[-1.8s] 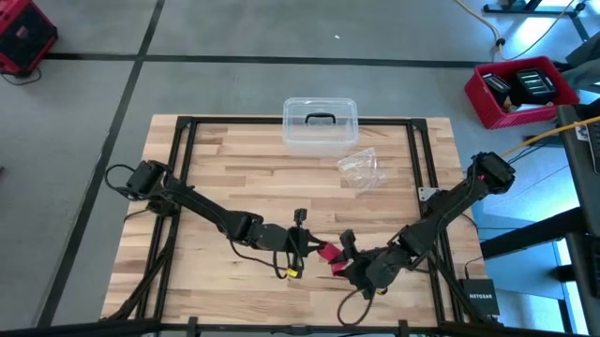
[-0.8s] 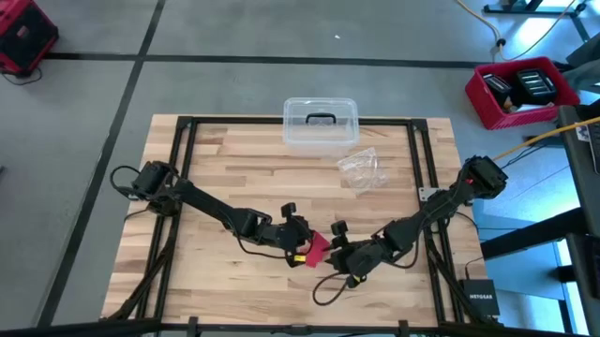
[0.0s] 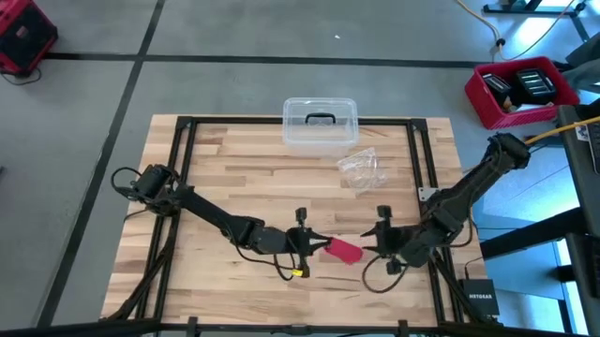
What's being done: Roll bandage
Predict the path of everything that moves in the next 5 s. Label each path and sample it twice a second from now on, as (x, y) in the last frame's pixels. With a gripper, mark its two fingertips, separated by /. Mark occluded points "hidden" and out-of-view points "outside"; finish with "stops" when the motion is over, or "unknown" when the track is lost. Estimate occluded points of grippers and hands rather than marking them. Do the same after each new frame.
robot's left gripper: (333, 240)/(333, 241) (338, 235)/(338, 236) (338, 233)/(338, 234) (338, 232)/(338, 233) (337, 241)/(337, 242) (333, 250)/(333, 251) (328, 249)/(328, 250) (328, 242)/(330, 253) (331, 246)/(331, 257) (331, 246)/(331, 254) (331, 248)/(331, 249)

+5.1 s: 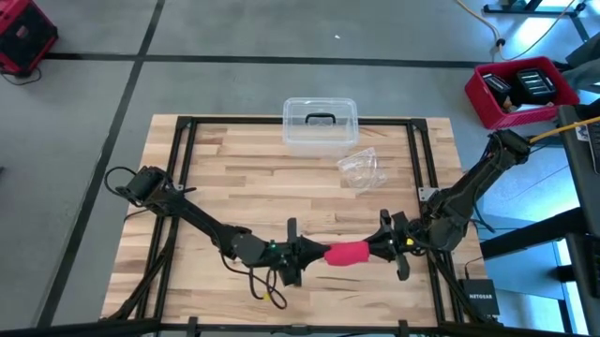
pink bandage: (347, 254) (348, 252) (348, 247) (347, 247) (347, 249) (348, 249) (346, 254) (346, 237) (344, 240) (343, 242) (344, 237)
robot's left gripper: (331, 248)/(331, 249) (333, 244)/(333, 244) (335, 236)/(335, 237) (331, 241)/(332, 247) (331, 243)/(331, 249) (330, 248)/(330, 248) (328, 252)/(328, 252) (330, 235)/(330, 235) (328, 239)/(328, 239) (327, 240)/(327, 240) (329, 230)/(329, 231)
robot's right gripper: (358, 247)/(357, 244) (360, 252)/(358, 240) (359, 245)/(358, 237) (358, 242)/(358, 240) (359, 246)/(358, 243) (360, 247)/(359, 243) (370, 238)/(368, 224) (351, 260)/(350, 247) (342, 245)/(341, 238) (344, 236)/(344, 235) (344, 244)/(344, 244)

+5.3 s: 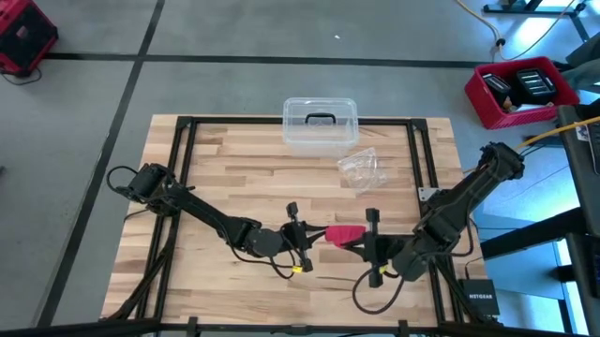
robot's left gripper: (329, 228)/(329, 228) (329, 227)/(329, 228) (330, 231)/(330, 231) (330, 232)/(330, 232) (330, 231)/(330, 231) (330, 231)/(330, 231) (330, 231)/(330, 231) (330, 231)/(330, 231) (330, 231)/(330, 231) (330, 231)/(330, 231) (328, 242)/(329, 243)
robot's right gripper: (342, 247)/(342, 247) (343, 250)/(343, 249) (342, 251)/(342, 247) (342, 262)/(340, 247) (342, 253)/(339, 240) (347, 248)/(343, 240) (346, 248)/(341, 242) (348, 252)/(343, 245) (348, 252)/(343, 245) (345, 277)/(339, 266) (342, 267)/(337, 254)

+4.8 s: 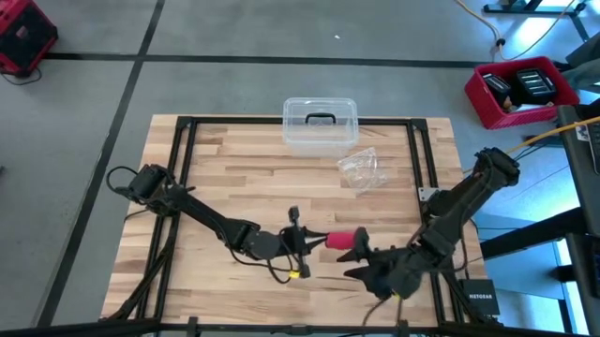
pink bandage: (343, 241) (342, 239) (342, 242) (342, 248) (326, 231) (319, 228) (317, 235) stops
clear plastic bag: (362, 170) (362, 170) (362, 170) (362, 170) (362, 170) (362, 170) (362, 170) (362, 170) (362, 170) (360, 169) (352, 181)
robot's left gripper: (330, 236)/(330, 236) (328, 245)/(328, 245) (328, 245)/(328, 246) (328, 246)/(328, 246) (315, 231)/(316, 231) (308, 228)/(308, 228) (301, 231)/(302, 238) (291, 227)/(293, 237) (306, 214)/(309, 223) (307, 208)/(311, 217) (310, 214)/(314, 223)
robot's right gripper: (344, 274)/(338, 261) (346, 262)/(341, 249) (347, 265)/(341, 252) (352, 273)/(346, 259) (359, 262)/(356, 248) (348, 261)/(348, 248) (349, 262)/(348, 248) (355, 237)/(356, 224) (365, 183)/(370, 172) (347, 182)/(351, 173) (347, 186)/(347, 185)

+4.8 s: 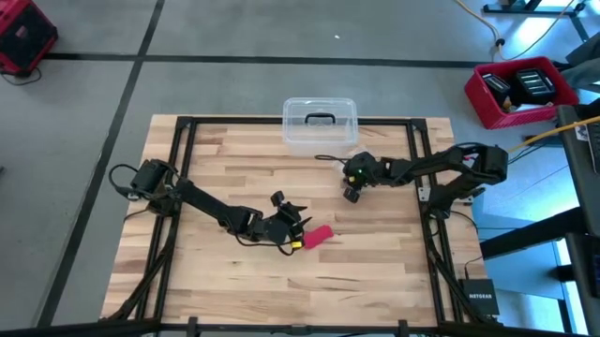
clear plastic bag: (356, 168) (344, 208) (346, 245) (340, 246) stops
robot's left gripper: (308, 209)/(311, 218) (315, 227)/(317, 238) (318, 239)/(319, 250) (322, 247)/(322, 258) (323, 253)/(323, 255) (322, 251)/(322, 252) (321, 245)/(321, 245) (320, 244)/(320, 244) (320, 242)/(321, 247) (317, 248)/(318, 258) (318, 243)/(318, 253)
robot's right gripper: (348, 182)/(349, 178) (341, 217)/(341, 217) (352, 257)/(351, 257) (347, 262)/(347, 262) (341, 262)/(341, 261) (349, 241)/(347, 232) (329, 243)/(329, 233) (328, 249)/(328, 244) (337, 253)/(337, 253) (346, 259)/(346, 259) (344, 263)/(344, 263)

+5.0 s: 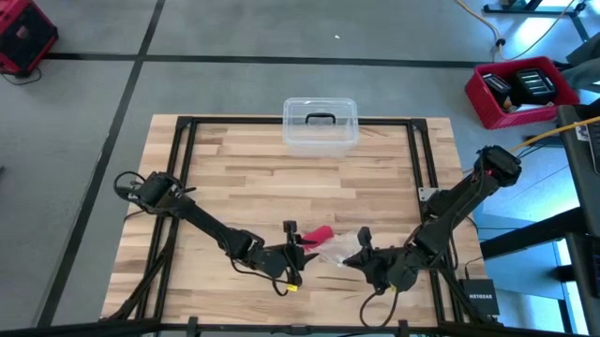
clear plastic bag: (337, 249) (337, 250) (335, 250) (338, 252) (338, 244) (331, 223) (326, 214) (326, 213) (328, 212) (325, 207) (324, 206)
robot's left gripper: (318, 243)/(318, 253) (318, 245)/(319, 254) (319, 246)/(319, 256) (323, 253)/(322, 262) (317, 247)/(317, 247) (306, 223)/(306, 223) (307, 219)/(307, 219) stops
robot's right gripper: (344, 263)/(344, 263) (342, 265)/(342, 265) (341, 263)/(341, 263) (339, 268)/(339, 268) (339, 255)/(338, 253) (327, 258)/(325, 248) (309, 235)/(307, 227) (317, 232)/(314, 224) (309, 235)/(307, 227) (313, 226)/(311, 218) (316, 237)/(313, 229)

